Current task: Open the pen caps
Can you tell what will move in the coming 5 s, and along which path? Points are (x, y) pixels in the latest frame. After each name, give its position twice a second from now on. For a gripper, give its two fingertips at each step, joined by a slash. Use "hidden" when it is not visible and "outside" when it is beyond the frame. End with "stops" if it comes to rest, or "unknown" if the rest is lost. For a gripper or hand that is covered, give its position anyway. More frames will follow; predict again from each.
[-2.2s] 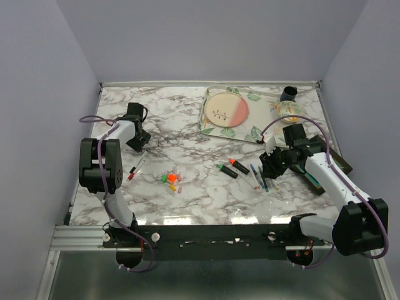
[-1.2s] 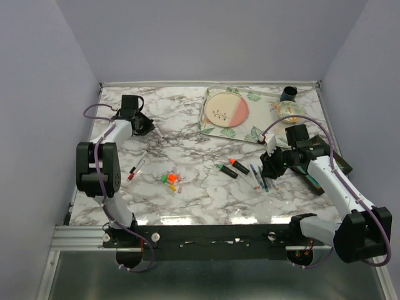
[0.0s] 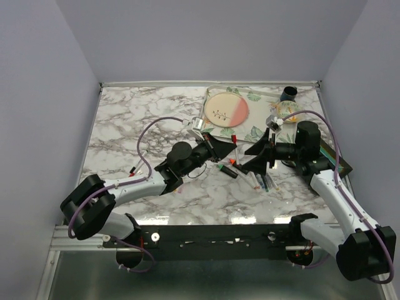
white red-ink marker body: (236, 152) (247, 152) (248, 152) (248, 152) (248, 152) (247, 153) (256, 164) (264, 175) (265, 176) stops
small red marker cap: (234, 139) (245, 139) (245, 138) hidden hidden hidden hidden hidden hidden hidden hidden
robot's left gripper: (235, 144)/(235, 144) (247, 144)/(247, 144) (240, 141)/(248, 142) (246, 134)/(249, 134) (250, 137)/(250, 137) (202, 91)/(202, 91) (184, 131)/(184, 131) (173, 171)/(173, 171) (167, 187)/(167, 187) (164, 193)/(166, 191) (158, 190)/(167, 183)
robot's right gripper: (242, 165)/(245, 153) (242, 156)/(242, 156) (243, 156)/(243, 156) (243, 157)/(243, 157) (243, 157)/(243, 157) (242, 155)/(242, 155) (254, 164)/(254, 164) (260, 174)/(262, 173) (260, 175)/(264, 173) (259, 172)/(262, 169) (258, 170)/(262, 167)

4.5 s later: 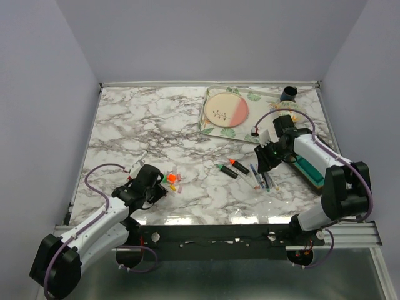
white black-ink marker body: (140, 161) hidden hidden (140, 161) (140, 161) (141, 161) (136, 154) (168, 157) (217, 164) (239, 157) (242, 154)
small black marker cap: hidden hidden hidden (132, 170) (132, 170) (134, 171) (134, 165) (167, 169) (216, 178) (240, 172) (245, 167)
small red marker cap: (131, 177) (131, 177) (131, 177) (131, 177) (131, 177) (132, 177) (138, 178) (140, 179) (140, 179) hidden hidden
robot's left gripper: (164, 193)/(167, 191) (157, 189)/(167, 182) (137, 164)/(149, 152) (140, 146)/(149, 143) (139, 152)/(145, 152) (141, 157)/(145, 157) (137, 152)/(137, 152) (152, 138)/(152, 138) (223, 165)/(223, 165) (240, 152)/(240, 152) (241, 149)/(242, 149)
robot's right gripper: (259, 172)/(262, 169) (258, 170)/(262, 167) (258, 169)/(261, 166) (257, 168)/(261, 165) (257, 169)/(260, 165) (256, 169)/(260, 165) (256, 169)/(260, 165) (254, 170)/(257, 166) (246, 178)/(247, 168) (239, 169)/(240, 162) (238, 161)/(241, 157)

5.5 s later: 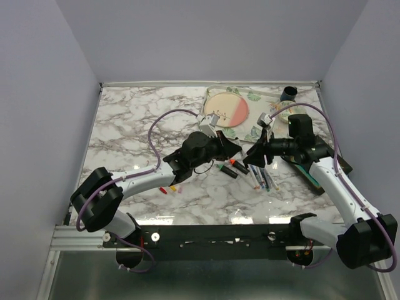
white black-ink marker body: (241, 150) (249, 147) (255, 144) (261, 140) (263, 139) (263, 140) (262, 146) (262, 148) (262, 148) (262, 148) (266, 137)
small black marker cap: (246, 164) (254, 162) (258, 159) (262, 156) hidden hidden (260, 160) (260, 162) hidden hidden hidden
robot's left gripper: (240, 147)/(240, 147) (249, 146)/(249, 146) (233, 145)/(244, 148) (252, 164)/(263, 167) (260, 155)/(266, 156) (265, 155)/(265, 155) (261, 166)/(261, 166) (263, 166)/(263, 166) (263, 165)/(266, 166) (265, 164)/(265, 164) (244, 193)/(244, 193)
robot's right gripper: (243, 160)/(246, 153) (244, 156)/(244, 156) (248, 152)/(249, 151) (252, 147)/(253, 146) (252, 146)/(252, 146) (253, 145)/(254, 145) (257, 143)/(259, 143) (256, 144)/(259, 143) (257, 144)/(257, 144) (257, 144)/(257, 144) (268, 110)/(268, 110)

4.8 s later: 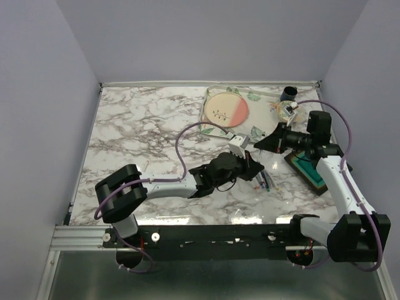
white black-ink marker body: (261, 149) (274, 119) (270, 159) (273, 171) (269, 177) stops
white red-ink marker body: (144, 170) (144, 170) (144, 170) (144, 170) (144, 170) hidden hidden hidden (146, 169) (150, 158) (204, 154)
small red marker cap: hidden (140, 179) (140, 179) (140, 179) (140, 179) hidden hidden (141, 179) (147, 178) (153, 167) (203, 166)
robot's left gripper: (262, 168)/(262, 168) (227, 193)/(227, 193) (192, 187)/(192, 187) (187, 186)/(187, 186) (184, 186)/(187, 186) (178, 175)/(188, 175) (147, 165)/(158, 159) (137, 174)/(148, 168) (144, 171)/(145, 171) (150, 158)/(150, 158) (204, 154)/(204, 154)
robot's right gripper: (257, 143)/(257, 143) (269, 112)/(269, 112) (265, 156)/(265, 156) (268, 166)/(268, 166) (267, 169)/(270, 168) (267, 167)/(271, 165) (267, 160)/(272, 157) (266, 158)/(270, 155) (265, 158)/(269, 154) (262, 157)/(265, 151) (256, 174)/(256, 158)

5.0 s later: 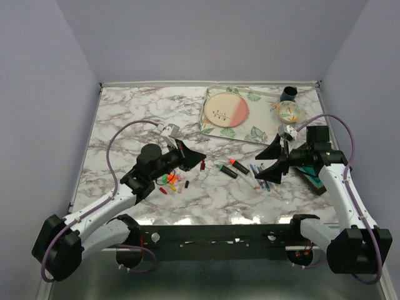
white red-ink marker body: (204, 154) (242, 156) (253, 156) (258, 156) (258, 154) (262, 151) (271, 146) (280, 141) (260, 166) (262, 172) (263, 177)
small red marker cap: (202, 166) (238, 168) (248, 168) (253, 168) (254, 167) (249, 171) (235, 184) (221, 197) hidden hidden hidden
robot's left gripper: (204, 154)/(204, 154) (243, 157)/(243, 157) (255, 160)/(255, 160) (252, 158)/(260, 163) (253, 166)/(256, 168) (257, 172)/(257, 172) (243, 190)/(243, 190) (221, 200)/(221, 200) (177, 182)/(177, 182) (157, 187)/(157, 187) (151, 186)/(153, 184)
robot's right gripper: (256, 174)/(256, 158) (253, 162)/(254, 153) (253, 151)/(254, 149) (254, 149)/(254, 149) (254, 148)/(254, 148) (260, 149)/(260, 149) (270, 145)/(270, 145) (278, 137)/(278, 137) (257, 165)/(257, 165) (259, 169)/(260, 169) (258, 169)/(262, 166)

